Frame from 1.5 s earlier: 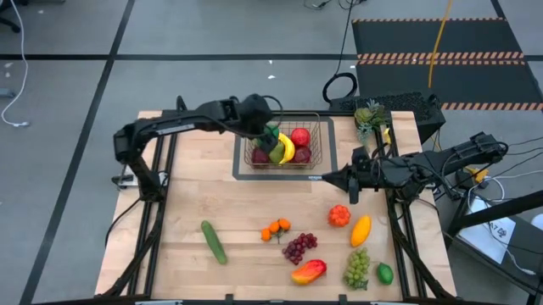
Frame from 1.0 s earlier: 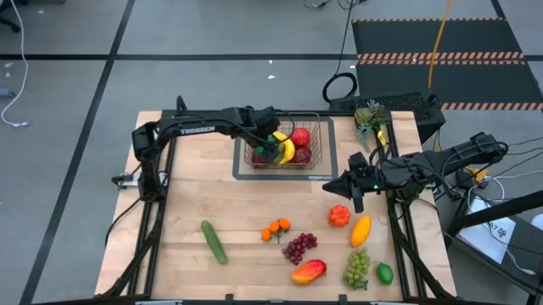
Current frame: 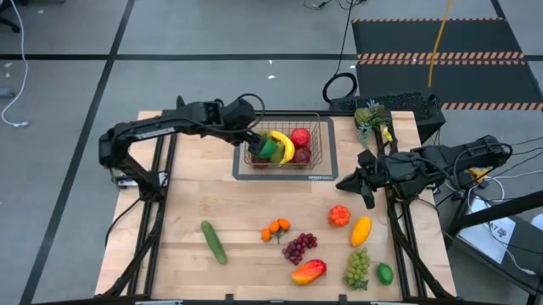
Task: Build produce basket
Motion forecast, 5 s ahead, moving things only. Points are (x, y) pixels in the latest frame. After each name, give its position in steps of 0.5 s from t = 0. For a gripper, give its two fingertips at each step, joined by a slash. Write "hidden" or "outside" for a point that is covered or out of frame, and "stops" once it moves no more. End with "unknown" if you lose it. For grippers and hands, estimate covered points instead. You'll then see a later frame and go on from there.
orange bell pepper: (339, 216) (339, 216) (339, 216) (339, 216) (339, 216) (338, 216) (338, 216) (337, 217) (311, 211) (298, 197) (297, 187)
robot's left gripper: (248, 137)/(262, 145) (238, 166)/(245, 175) (232, 189)/(235, 195) (229, 198)/(232, 204) (229, 198)/(231, 205) (229, 198)/(232, 204) (231, 191)/(234, 197) stops
robot's right gripper: (337, 186)/(337, 186) (339, 197)/(339, 197) (341, 209)/(347, 207) (330, 211)/(350, 210) (332, 213)/(352, 211) (331, 214)/(351, 212) (330, 215)/(349, 213) (327, 216)/(346, 215) (303, 211)/(316, 215) (293, 192)/(298, 200) (298, 176)/(294, 184)

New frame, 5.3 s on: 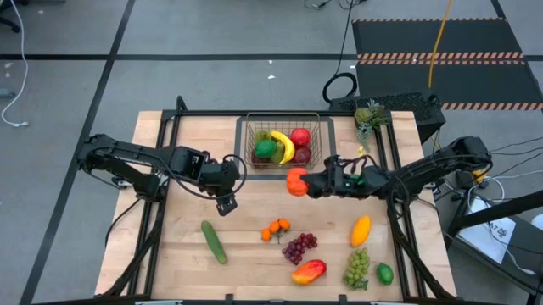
orange bell pepper: (298, 181) (312, 174) (325, 168) (333, 165) (337, 161) (339, 159) (339, 158) (339, 152) (337, 140) (333, 128) (333, 111)
robot's left gripper: (231, 191)/(234, 197) (241, 191)/(243, 197) (250, 189)/(252, 195) (251, 186)/(253, 192) (251, 186)/(253, 192) (251, 183)/(254, 189) (251, 181)/(254, 187) (251, 180)/(254, 186) (251, 180)/(254, 186) (252, 179)/(254, 186) (252, 174)/(254, 181)
robot's right gripper: (300, 176)/(292, 183) (318, 170)/(303, 174) (333, 167)/(316, 168) (341, 171)/(325, 158) (341, 171)/(331, 146) (344, 168)/(332, 146) (347, 165)/(330, 149) (346, 154)/(329, 146) (344, 131)/(328, 136) (341, 122)/(330, 128) (332, 107)/(332, 112)

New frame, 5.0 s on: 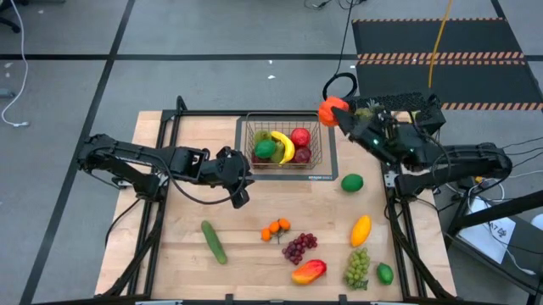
orange bell pepper: (333, 111) (301, 121) (301, 135) (301, 139) (305, 142) (305, 143) (305, 144) (306, 141) stops
robot's left gripper: (252, 174)/(254, 181) (252, 174)/(254, 181) (252, 174)/(254, 181) (251, 175)/(255, 181) (252, 177)/(255, 183) (256, 172)/(259, 178) (292, 157)/(295, 171) (304, 155)/(309, 169) (301, 147)/(303, 148) (301, 150)/(302, 151) (287, 146)/(288, 147)
robot's right gripper: (332, 107)/(332, 112) (296, 118)/(306, 121) (293, 133)/(308, 133) (293, 140)/(309, 138) (296, 144)/(312, 138) (296, 145)/(311, 139) (297, 144)/(312, 141) (299, 139)/(314, 138) (299, 141)/(313, 140) stops

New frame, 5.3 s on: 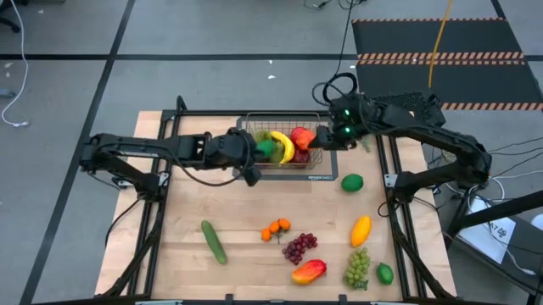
green lime: (352, 182) (352, 182) (352, 182) (352, 182) (352, 182) (352, 182) (352, 182) (352, 182) (352, 184) (353, 190) (339, 196)
robot's left gripper: (265, 153)/(266, 155) (250, 175)/(250, 177) (249, 188)/(250, 189) (250, 182)/(250, 184) (250, 173)/(251, 175) (250, 167)/(251, 168) (251, 168)/(252, 169) (251, 169)/(253, 171) (250, 168)/(254, 172) (250, 170)/(254, 175) (245, 181)/(249, 187)
robot's right gripper: (308, 147)/(323, 150) (324, 179)/(343, 180) (331, 185)/(350, 180) (338, 188)/(342, 166) (347, 199)/(343, 177) (346, 191)/(344, 169) (350, 189)/(349, 169) (351, 193)/(348, 173) (352, 195)/(349, 175) (352, 195)/(352, 180) (334, 205)/(340, 194)

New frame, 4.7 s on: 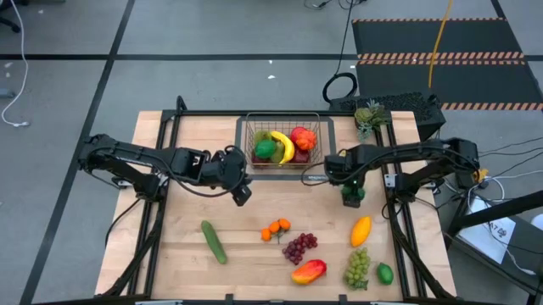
green lime: (353, 192) (329, 199) (300, 181) (289, 169) (290, 164) (297, 149) (324, 132) (335, 124) (337, 124) (337, 127) (325, 137)
robot's left gripper: (248, 176)/(251, 181) (244, 186)/(247, 192) (239, 193)/(241, 200) (240, 195)/(242, 201) (240, 194)/(243, 200) (241, 191)/(244, 196) (243, 186)/(247, 191) (252, 179)/(255, 184) stops
robot's right gripper: (349, 200)/(351, 186) (321, 203)/(326, 195) (297, 180)/(298, 174) (289, 166)/(287, 160) (290, 162)/(287, 155) (297, 153)/(295, 137) (324, 139)/(329, 115) (334, 134)/(343, 109) (338, 133)/(342, 110) (342, 130)/(337, 114) (329, 135)/(321, 133)

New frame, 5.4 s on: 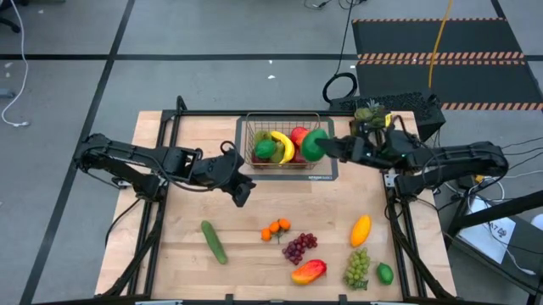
green lime: (314, 145) (295, 137) (283, 127) (284, 117) (282, 126) (275, 133) stops
robot's left gripper: (252, 181)/(256, 186) (237, 190)/(241, 195) (223, 189)/(227, 194) (221, 191)/(225, 195) (222, 192)/(227, 196) (223, 207)/(227, 212) (219, 224)/(223, 229) (211, 244)/(214, 259) (217, 245)/(210, 264) (219, 239)/(209, 261) (232, 232)/(223, 252)
robot's right gripper: (316, 139)/(311, 141) (298, 135)/(297, 136) (273, 121)/(280, 120) (277, 114)/(287, 111) (277, 123)/(288, 113) (275, 126)/(287, 115) (283, 167)/(290, 153) (293, 202)/(298, 188) (315, 209)/(319, 194) (333, 201)/(335, 188) (335, 214)/(339, 209)

